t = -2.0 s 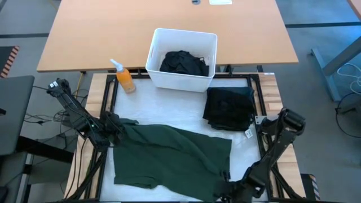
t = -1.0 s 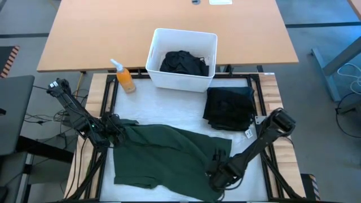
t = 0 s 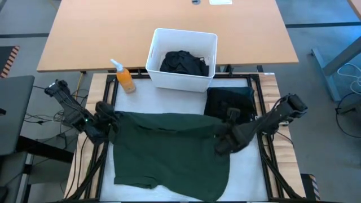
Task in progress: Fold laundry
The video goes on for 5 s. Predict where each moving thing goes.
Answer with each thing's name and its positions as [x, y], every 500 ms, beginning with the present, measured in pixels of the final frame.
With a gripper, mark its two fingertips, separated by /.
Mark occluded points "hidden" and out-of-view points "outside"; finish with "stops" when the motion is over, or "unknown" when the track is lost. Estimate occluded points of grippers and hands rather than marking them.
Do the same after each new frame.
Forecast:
dark green shirt: [171, 153] [171, 154] [170, 156] [170, 157] [170, 158] [170, 158] [170, 158] [170, 158] [169, 166] [168, 168] [169, 165]
robot's left gripper: [124, 113]/[124, 113] [122, 114]/[122, 114] [125, 119]/[125, 119] [125, 116]/[125, 116] [124, 118]/[124, 118] [123, 124]/[123, 125] [123, 130]/[123, 133] [139, 166]/[139, 169] [130, 187]/[130, 187] [138, 167]/[138, 167] [132, 144]/[132, 144]
robot's right gripper: [223, 121]/[223, 120] [217, 129]/[217, 129] [219, 139]/[219, 138] [220, 144]/[220, 144] [217, 151]/[217, 149] [221, 157]/[222, 150] [214, 168]/[214, 160] [204, 178]/[203, 170] [209, 191]/[208, 183] [210, 173]/[208, 167] [214, 146]/[214, 145]

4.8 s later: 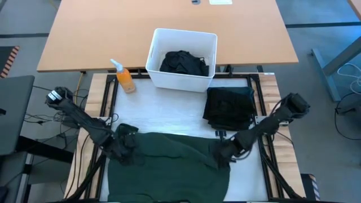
dark green shirt: [168, 167] [170, 161] [171, 157] stops
robot's left gripper: [136, 148]/[136, 148] [135, 132]/[135, 132] [140, 120]/[140, 120] [141, 117]/[141, 117] [140, 112]/[140, 112] [151, 119]/[151, 119] [137, 155]/[137, 155] [124, 158]/[123, 160] [125, 160]/[122, 166] [126, 159]/[123, 165] [124, 162]/[124, 163]
robot's right gripper: [213, 152]/[213, 150] [220, 145]/[221, 145] [226, 149]/[226, 148] [211, 159]/[211, 159] [213, 166]/[213, 165] [211, 181]/[210, 179] [207, 200]/[206, 198] outside/[196, 198] outside/[194, 199] outside/[197, 198] [201, 202]/[201, 202]

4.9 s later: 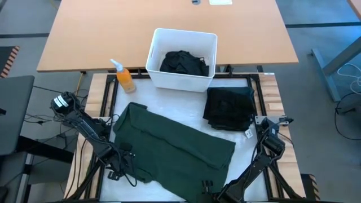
dark green shirt: [170, 156] [173, 149] [176, 141] [174, 139] [173, 138] [173, 138] [175, 144] [179, 152] stops
robot's left gripper: [124, 163]/[124, 163] [131, 145]/[131, 145] [137, 121]/[137, 121] [140, 117]/[140, 117] [141, 112]/[141, 114] [145, 118]/[145, 122] [151, 132]/[152, 136] [156, 139]/[156, 143] [157, 138]/[157, 143] [156, 138]/[156, 142] [157, 134]/[157, 138]
robot's right gripper: outside/[200, 202] [205, 195]/[205, 195] [216, 163]/[216, 163] [220, 151]/[221, 149] [220, 151]/[223, 145] [199, 158]/[202, 152] [214, 168]/[216, 162] [226, 171]/[231, 168] [228, 169]/[235, 166] [228, 168]/[236, 165] [228, 165]/[228, 164]

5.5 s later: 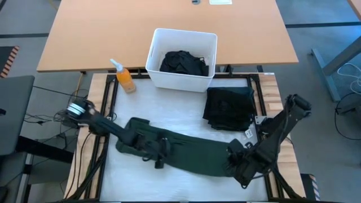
dark green shirt: [179, 151] [180, 150] [185, 152] [178, 152] [167, 151] [158, 150] stops
robot's left gripper: [175, 150]/[175, 154] [197, 161]/[196, 166] [195, 155]/[193, 159] [152, 133]/[152, 137] [137, 124]/[138, 129] [137, 124]/[137, 128] [136, 132]/[137, 136] [142, 138]/[143, 142] stops
robot's right gripper: [229, 159]/[229, 159] [214, 148]/[215, 148] [212, 146]/[212, 146] [193, 150]/[193, 149] [160, 147]/[160, 146] [148, 143]/[150, 138] [182, 155]/[187, 147] [188, 156]/[194, 152] [186, 154]/[192, 151] [187, 150]/[193, 147] [185, 161]/[189, 155]

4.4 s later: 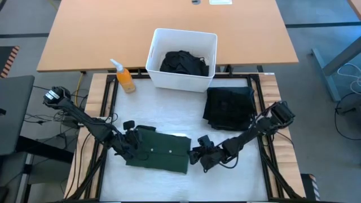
dark green shirt: [159, 150] [159, 150] [159, 150] [159, 150] [159, 150] [159, 150] [157, 149] [151, 147] [154, 146] [162, 145] [175, 138]
robot's left gripper: [143, 138]/[143, 142] [141, 137]/[141, 142] [141, 135]/[141, 140] [142, 132]/[142, 136] [143, 134]/[144, 138] [143, 136]/[144, 140] [143, 136]/[144, 140] [143, 136]/[144, 140] [151, 144]/[150, 149] [144, 159]/[144, 164] [140, 159]/[140, 165]
robot's right gripper: [186, 151]/[192, 148] [186, 156]/[190, 151] [187, 166]/[186, 156] [189, 173]/[185, 163] [197, 168]/[192, 162] [189, 164]/[185, 161] [187, 164]/[182, 162] [175, 160]/[171, 159] [172, 157]/[172, 156] [175, 148]/[175, 147] [177, 132]/[177, 131]

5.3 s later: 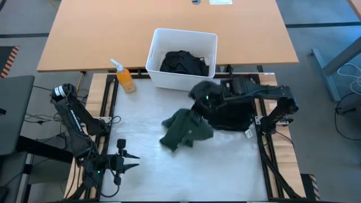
dark green shirt: [186, 129] [206, 99] [224, 104] [231, 103] stops
robot's left gripper: [140, 159]/[140, 165] [140, 159]/[140, 164] [141, 157]/[141, 162] [143, 155]/[142, 160] [145, 156]/[144, 161] [145, 156]/[144, 161] [147, 156]/[147, 161] [147, 155]/[147, 160] [151, 149]/[152, 154] [177, 85]/[178, 90] [184, 51]/[187, 53]
robot's right gripper: [187, 114]/[187, 114] [210, 82]/[211, 82] [248, 91]/[248, 91] [266, 95]/[267, 95] [263, 91]/[267, 90] [260, 85]/[267, 83] [240, 110]/[240, 110] [237, 100]/[238, 100] [238, 105]/[238, 105] [205, 122]/[206, 121] [201, 130]/[201, 129]

